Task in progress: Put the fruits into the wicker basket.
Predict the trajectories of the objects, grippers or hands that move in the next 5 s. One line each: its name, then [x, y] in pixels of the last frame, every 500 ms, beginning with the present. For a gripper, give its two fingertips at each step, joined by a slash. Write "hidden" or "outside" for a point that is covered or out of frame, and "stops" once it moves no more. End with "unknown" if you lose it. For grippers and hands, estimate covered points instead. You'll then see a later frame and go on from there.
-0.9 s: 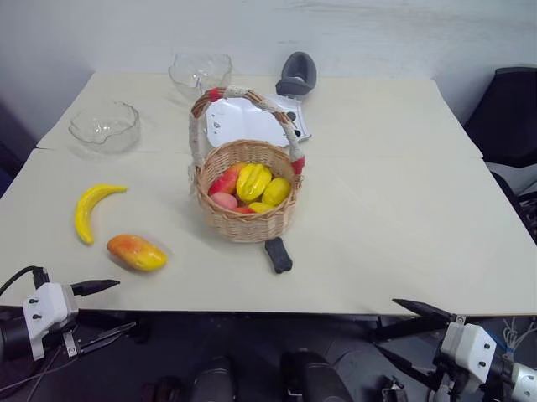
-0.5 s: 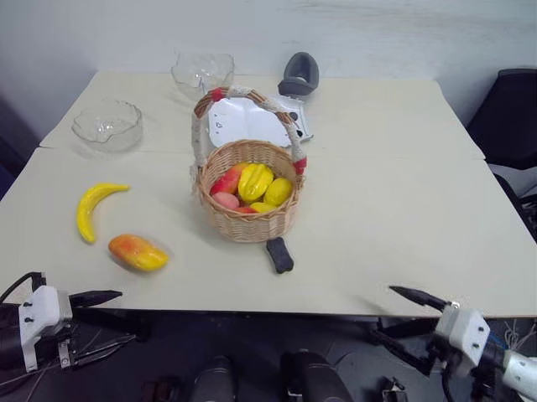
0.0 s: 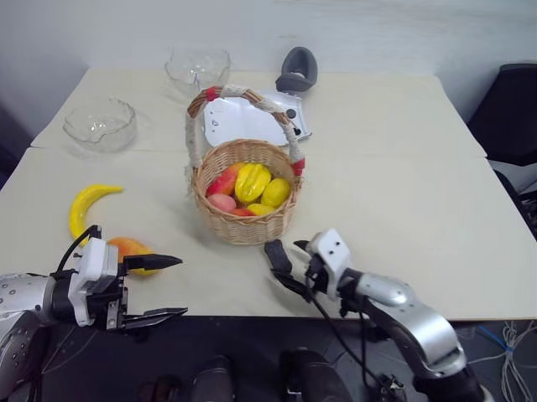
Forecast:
dark grey eraser: [278, 257] [275, 259] [356, 247] [411, 226] [409, 218] [411, 221] [410, 223] [408, 222] [408, 221] [406, 220] [404, 219]
yellow banana: [85, 207] [83, 208] [84, 209] [85, 209] [76, 213] [79, 212] [76, 206] [56, 184] [69, 193] [206, 160] [230, 169]
orange-yellow mango: [131, 255] [129, 256] [130, 256] [131, 256] [125, 261] [127, 258] [128, 258] [123, 260] [121, 261] stops
wicker basket: [246, 174] [243, 175] [242, 174] [242, 174] [233, 175] [238, 175] [240, 177] [236, 176] [234, 176] [232, 177] [229, 177]
left gripper: [183, 261]/[188, 310] [192, 265]/[195, 314] [212, 259]/[216, 308] [225, 247]/[231, 294] [132, 241]/[146, 272] [14, 274]/[18, 274] [54, 205]/[60, 205] [47, 185]/[53, 186] [55, 186]/[79, 193] [192, 152]/[208, 165] [122, 185]/[137, 199]
right gripper: [293, 243]/[269, 270] [282, 253]/[268, 274] [366, 250]/[354, 262] [427, 225]/[403, 239] [402, 212]/[378, 249] [311, 218]/[296, 271] [304, 213]/[287, 265] [313, 208]/[292, 257] [330, 208]/[305, 252] [341, 212]/[317, 255] [328, 216]/[308, 262]

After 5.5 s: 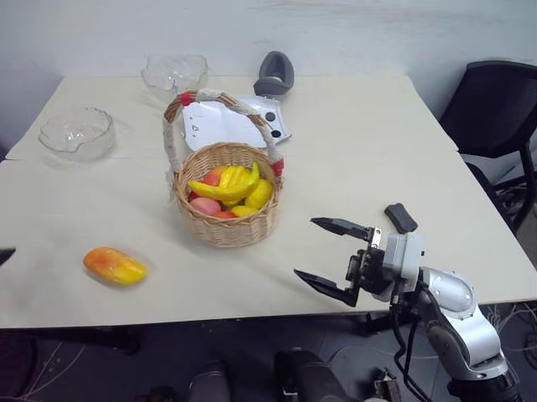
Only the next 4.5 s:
dark grey eraser: [401, 219] [404, 221] [400, 219] [403, 220] hidden hidden hidden hidden [391, 211] [397, 214]
yellow banana: [227, 188] [229, 189] [224, 190] [229, 188] [226, 188] [219, 189] [225, 191] [243, 188] [342, 149] [353, 150]
orange-yellow mango: [115, 265] [117, 265] [113, 272] [160, 223] [221, 203] [238, 204] [245, 208] [262, 208] [341, 162] [346, 162]
wicker basket: [226, 178] [228, 178] [222, 179] [229, 177] [226, 177] [217, 178] [224, 181] [245, 176] [349, 132] [357, 137]
left gripper: [0, 234]/[16, 249] [92, 237]/[100, 274] [127, 256]/[124, 287] [173, 202]/[183, 235] [216, 154]/[238, 187] [157, 165]/[173, 200] [146, 182]/[157, 220] [159, 199]/[166, 239] [180, 200]/[184, 239] [179, 208]/[185, 245]
right gripper: [310, 219]/[294, 270] [307, 220]/[292, 268] [309, 222]/[293, 269] [319, 216]/[300, 262] [322, 197]/[300, 239] [301, 152]/[283, 187] [291, 154]/[274, 176] [293, 162]/[284, 171] [391, 143]/[373, 142] [397, 148]/[365, 163]

